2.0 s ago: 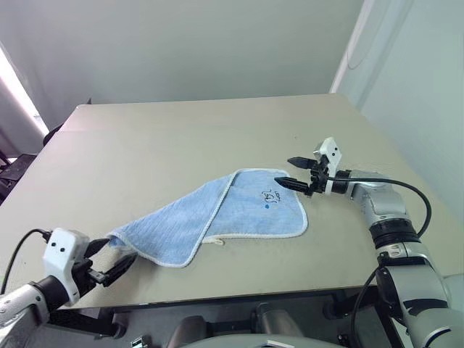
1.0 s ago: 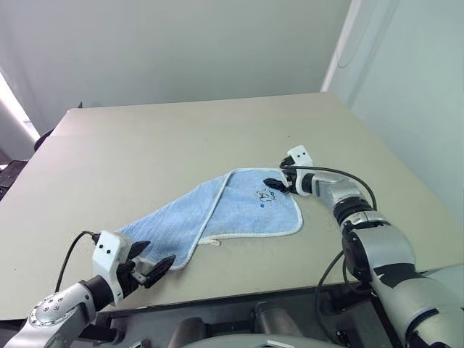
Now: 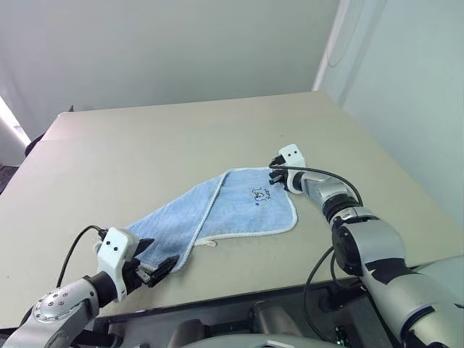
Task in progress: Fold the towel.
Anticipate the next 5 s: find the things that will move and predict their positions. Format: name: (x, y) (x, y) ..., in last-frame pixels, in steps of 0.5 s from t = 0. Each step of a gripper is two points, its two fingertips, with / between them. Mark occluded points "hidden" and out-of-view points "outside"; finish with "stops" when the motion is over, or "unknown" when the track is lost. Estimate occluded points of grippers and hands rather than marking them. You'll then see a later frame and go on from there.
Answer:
light blue towel: (204, 216) (202, 215) (202, 212) (212, 203) (203, 133) (210, 157) (207, 206) (208, 219) (208, 215) (207, 210) (207, 210)
left gripper: (154, 239)/(180, 255) (163, 242)/(186, 263) (171, 254)/(175, 257) (138, 210)/(141, 211) (114, 99)/(117, 101) (117, 167)/(120, 170) (111, 226)/(114, 229) (109, 240)/(112, 243) (117, 221)/(121, 223) (112, 198)/(130, 207) (104, 188)/(125, 197)
right gripper: (271, 171)/(269, 175) (270, 170)/(268, 174) (270, 170)/(268, 173) (273, 150)/(271, 154) (291, 98)/(289, 101) (300, 125)/(297, 127) (309, 180)/(305, 183) (311, 201)/(307, 204) (299, 192)/(296, 195) (295, 178)/(281, 186) (299, 175)/(296, 175)

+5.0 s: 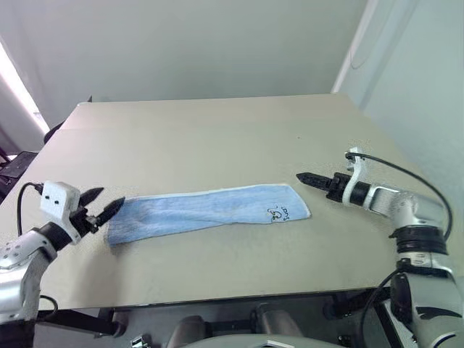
light blue towel: (207, 210) (205, 210) (196, 210) (194, 210) (228, 209) (226, 213) (216, 215) stops
left gripper: (104, 188)/(125, 197) (149, 233)/(164, 247) (157, 234)/(172, 248) (156, 232)/(171, 246) (151, 228)/(166, 241) (149, 228)/(164, 241) (149, 228)/(164, 241) (148, 228)/(164, 241) (138, 226)/(155, 236) (141, 230)/(158, 236) (153, 229)/(165, 228)
right gripper: (299, 175)/(296, 175) (316, 215)/(310, 208) (293, 207)/(286, 201) (281, 200)/(278, 199) (311, 190)/(308, 190) (279, 194)/(277, 195) (239, 212)/(237, 214) (236, 185)/(232, 198) (231, 193)/(225, 211) (229, 193)/(221, 213) (230, 180)/(219, 199)

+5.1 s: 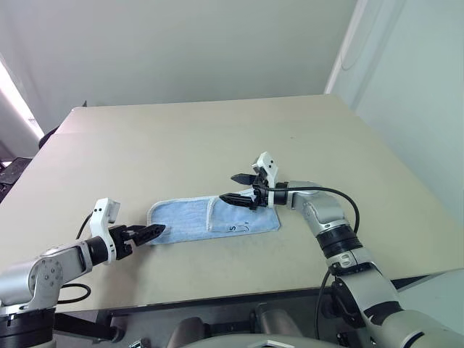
light blue towel: (213, 217) (221, 218) (204, 219) (185, 219) (193, 219) (205, 220) stops
left gripper: (155, 228)/(166, 226) (171, 227)/(180, 223) (155, 229)/(158, 228) (143, 219)/(146, 218) (177, 217)/(180, 216) (210, 217)/(215, 220) (210, 206)/(220, 217) (210, 198)/(221, 215) (213, 205)/(223, 224) (217, 212)/(225, 233) (191, 202)/(200, 224)
right gripper: (231, 178)/(219, 196) (234, 175)/(220, 192) (235, 171)/(222, 189) (238, 172)/(227, 189) (248, 176)/(235, 192) (256, 179)/(242, 193) (256, 178)/(242, 192) (256, 177)/(243, 190) (256, 178)/(244, 188) (257, 178)/(245, 186) (243, 211)/(239, 209)

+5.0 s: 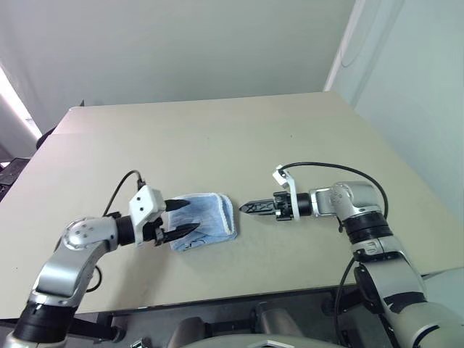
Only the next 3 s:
light blue towel: (203, 221) (202, 221) (197, 222) (190, 193) (189, 171) (196, 173) (201, 175)
left gripper: (191, 202)/(200, 224) (165, 207)/(178, 226) (166, 212)/(180, 231) (140, 203)/(157, 219) (119, 202)/(138, 214) (112, 216)/(131, 226) (108, 223)/(127, 232)
right gripper: (243, 211)/(239, 209) (220, 224)/(214, 221) (210, 224)/(207, 222) (203, 196)/(200, 195) (203, 172)/(200, 171) (217, 172)/(213, 170) (232, 169)/(228, 165)

